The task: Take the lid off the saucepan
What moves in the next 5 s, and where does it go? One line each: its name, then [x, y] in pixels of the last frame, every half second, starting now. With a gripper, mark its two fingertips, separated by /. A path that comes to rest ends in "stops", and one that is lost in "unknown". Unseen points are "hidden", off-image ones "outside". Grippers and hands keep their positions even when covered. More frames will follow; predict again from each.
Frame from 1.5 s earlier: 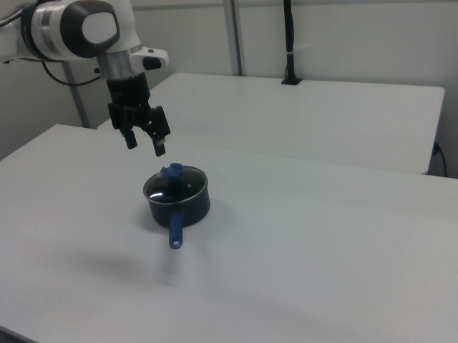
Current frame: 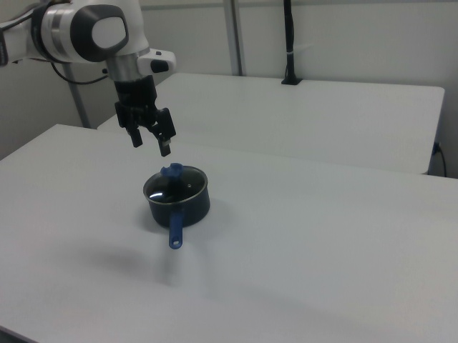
glass lid with blue knob: [175, 184] [175, 184] [175, 184] [175, 184] [175, 184] [175, 182] [173, 178] [167, 173] [134, 161] [111, 183] [88, 206]
gripper: [167, 154]/[141, 146] [180, 154]/[159, 143] [182, 171]/[162, 160] [185, 176]/[167, 164] [184, 176]/[168, 165] [180, 176]/[167, 167] [180, 176]/[168, 169] [178, 165]/[166, 158] [137, 150]/[124, 144] [76, 180]/[61, 176] [77, 209]/[64, 205]

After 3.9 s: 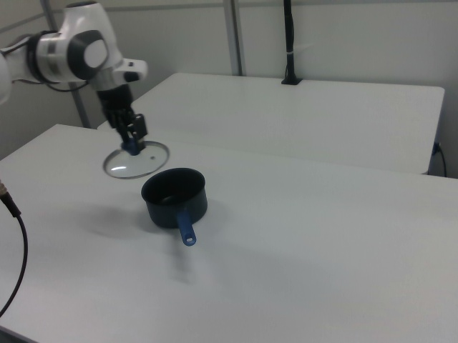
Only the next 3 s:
glass lid with blue knob: [136, 159] [113, 181] [91, 203] [73, 222] stops
gripper: [144, 149]/[130, 144] [79, 176]/[65, 172] [77, 207]/[64, 203] [78, 212]/[65, 208] [79, 214]/[65, 210] [87, 183]/[67, 178] [145, 164]/[119, 159]

